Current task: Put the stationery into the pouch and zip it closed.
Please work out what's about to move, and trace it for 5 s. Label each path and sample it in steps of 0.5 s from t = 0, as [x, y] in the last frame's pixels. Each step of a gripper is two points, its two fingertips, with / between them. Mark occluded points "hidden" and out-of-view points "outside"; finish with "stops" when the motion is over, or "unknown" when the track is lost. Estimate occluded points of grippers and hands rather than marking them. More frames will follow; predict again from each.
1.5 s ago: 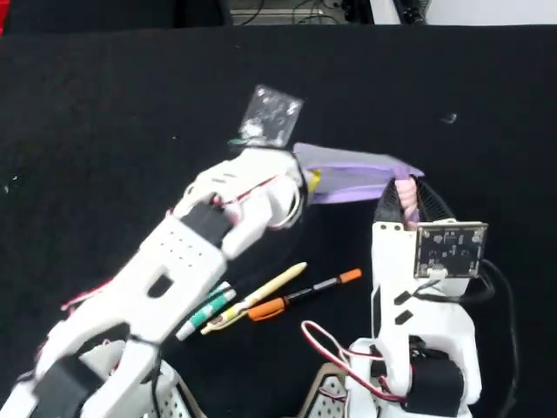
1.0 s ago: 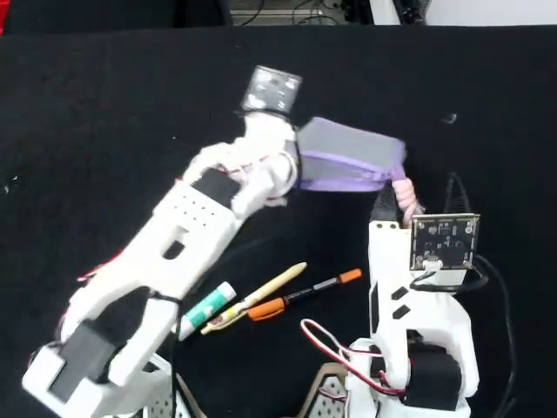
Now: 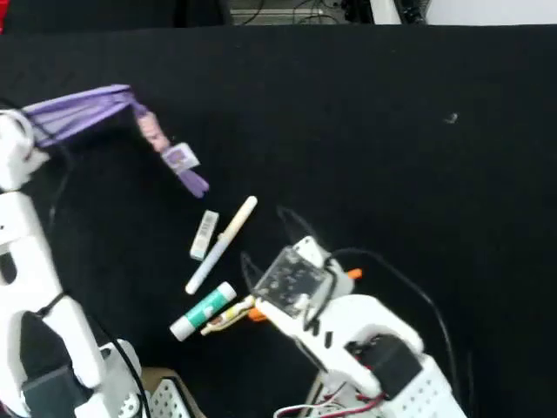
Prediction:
purple mesh zipper pouch: [77, 116] [59, 126] [41, 137] [24, 147] [26, 145] [26, 145] [26, 145] [68, 138] [165, 122] [214, 128] [219, 131]
pale blue and cream pen: [221, 245] [221, 245] [221, 245] [221, 245] [219, 244] [219, 244] [221, 264] [247, 198] [262, 111] [274, 89] [230, 104]
left gripper: [28, 139]/[24, 132] outside outside outside outside outside outside outside [127, 130]/[125, 122] [166, 134]/[164, 126] [176, 136]/[174, 128]
right gripper: [243, 253]/[278, 207] [232, 255]/[259, 213] [222, 258]/[239, 219] [211, 260]/[219, 225] [221, 256]/[219, 233] [221, 250]/[215, 239] [225, 268]/[219, 257] [243, 207]/[244, 194] [263, 124]/[274, 110] [265, 93]/[284, 82] [219, 113]/[241, 96]

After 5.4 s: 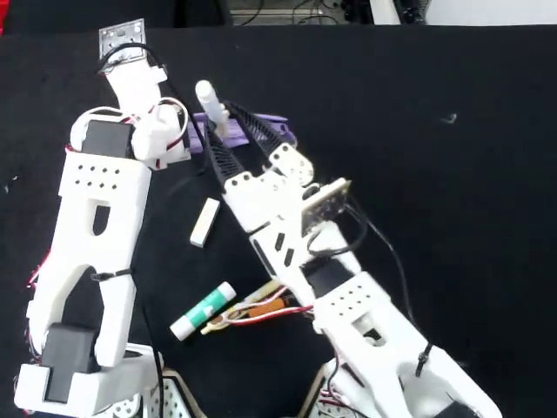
purple mesh zipper pouch: [233, 131] [232, 129] [231, 127] [180, 118] [129, 109] [78, 99] [78, 98] [77, 97] [79, 96] [120, 93] [203, 110]
pale blue and cream pen: [215, 111] [218, 121] [221, 132] hidden hidden hidden hidden hidden hidden hidden hidden
yellow pen: [254, 298] [254, 298] [254, 298] [254, 298] [254, 298] [254, 298] [253, 296] [247, 294] [242, 292] [245, 172] [254, 142]
green and white glue stick: [203, 311] [203, 311] [203, 311] [203, 311] [203, 311] [203, 311] [201, 309] [193, 307] [185, 302] stops
left gripper: [184, 138]/[183, 130] [184, 137]/[182, 129] [184, 136]/[182, 128] [136, 131]/[134, 123] [89, 125]/[86, 118] [42, 120]/[37, 113] [42, 119]/[37, 112] [42, 119]/[37, 112] [44, 118]/[40, 111] [84, 109]/[80, 102] [153, 110]/[151, 102]
right gripper: [206, 120]/[225, 102] [208, 125]/[236, 104] [210, 130]/[247, 105] [222, 192]/[247, 165] [235, 255]/[248, 224] [247, 317]/[248, 283] [244, 313]/[239, 290] [237, 307]/[233, 290] [227, 281]/[225, 269] [225, 177]/[236, 162] [248, 149]/[271, 132]

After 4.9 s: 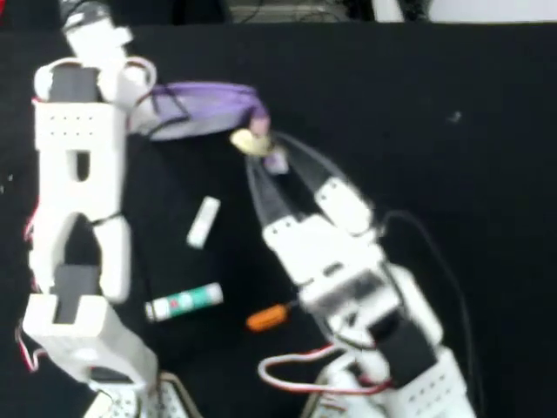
purple mesh zipper pouch: [198, 110] [223, 113] [226, 110] [223, 104] [239, 119] [264, 138] [197, 95] [165, 72] [152, 72] [140, 75] [139, 76]
yellow pen: [252, 143] [262, 138] [257, 121] [248, 100] [245, 104] [259, 125] [268, 160] [261, 211] hidden hidden hidden
left gripper: [148, 110]/[146, 102] [173, 111]/[172, 103] [177, 111]/[176, 104] [177, 111]/[175, 104] [190, 115]/[189, 108] [212, 124]/[212, 116] [142, 96]/[141, 89] [112, 83]/[110, 75] [102, 83]/[99, 75] [92, 85]/[89, 77] [91, 86]/[88, 78]
right gripper: [247, 152]/[270, 132] [251, 141]/[276, 129] [245, 122]/[266, 111] [237, 100]/[253, 89] [231, 105]/[252, 93] [243, 124]/[263, 114] [253, 154]/[269, 144] [244, 211]/[258, 199] [241, 225]/[254, 213] [242, 226]/[253, 216] [247, 222]/[257, 212]

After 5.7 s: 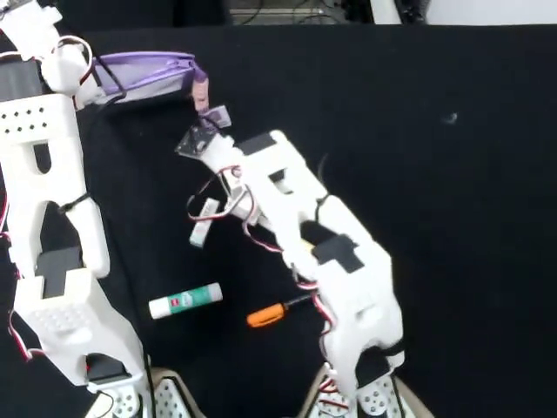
purple mesh zipper pouch: [141, 77] [159, 82] [178, 87] [196, 92] [225, 98] [241, 103] [245, 104] [240, 104] [210, 93] [152, 71] [127, 75]
yellow pen: [267, 213] [278, 178] [288, 142] [298, 106] [306, 125] [307, 133] [279, 104] hidden hidden hidden hidden
left gripper: [92, 87]/[90, 79] [111, 89]/[108, 81] [129, 91]/[127, 83] [148, 92]/[146, 84] [176, 95]/[175, 87] [191, 98]/[190, 90] [197, 99]/[196, 91] [191, 98]/[190, 90] [161, 91]/[160, 83] [104, 78]/[102, 71] [83, 83]/[79, 75]
right gripper: [257, 213]/[266, 205] [266, 174]/[280, 164] [275, 136]/[294, 124] [284, 97]/[307, 84] [311, 118]/[332, 106] [312, 132]/[333, 120] [282, 98]/[302, 88] [259, 98]/[294, 80] [248, 116]/[292, 91] [256, 176]/[293, 143] [263, 295]/[274, 254]

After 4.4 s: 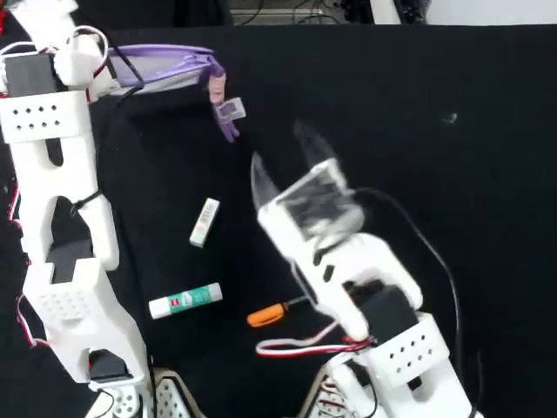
purple mesh zipper pouch: [157, 70] [132, 74] [101, 74] [76, 73] [92, 76] [163, 90] [235, 104] [235, 103] [235, 103] [228, 101] [191, 90]
orange and black marker: [304, 300] [304, 300] [304, 300] [304, 301] [307, 290] [325, 208] [343, 126] [311, 108] [278, 89] [263, 88] hidden
left gripper: [109, 77]/[106, 70] [87, 82]/[84, 74] [56, 83]/[52, 75] [31, 82]/[27, 74] [46, 83]/[43, 75] [118, 90]/[116, 82] [189, 97]/[188, 89] [188, 96]/[187, 88] [187, 96]/[186, 88] [180, 95]/[179, 87] [145, 90]/[143, 82]
right gripper: [255, 152]/[297, 121] [262, 271]/[278, 232] [274, 323]/[273, 284] [281, 322]/[275, 297] [286, 301]/[285, 288] [306, 210]/[318, 198] [326, 120]/[352, 108] [306, 102]/[329, 91] [286, 84]/[306, 74] [262, 77]/[287, 66] [248, 85]/[300, 67]

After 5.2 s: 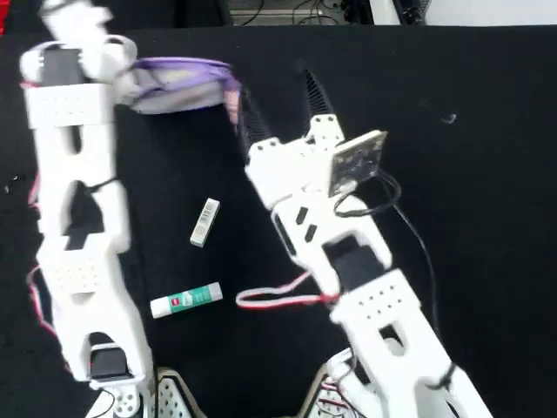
purple mesh zipper pouch: [176, 85] [54, 80] [4, 111] [9, 148] [12, 148] [6, 119] [96, 108] [195, 103] [222, 106] [221, 106] [216, 106]
green and white glue stick: [185, 300] [185, 300] hidden hidden hidden hidden hidden [269, 119] [259, 97] [242, 85] [237, 80]
left gripper: [131, 88]/[129, 80] [8, 92]/[4, 84] outside outside outside outside outside [149, 98]/[148, 90] [177, 98]/[176, 91] stops
right gripper: [243, 88]/[305, 68] [151, 246]/[171, 189] [148, 320]/[155, 264] [179, 318]/[178, 284] [179, 312]/[175, 291] [189, 224]/[198, 206] [215, 159]/[236, 140] [242, 109]/[271, 89] [241, 97]/[273, 83] [225, 87]/[256, 75] [219, 84]/[250, 70]

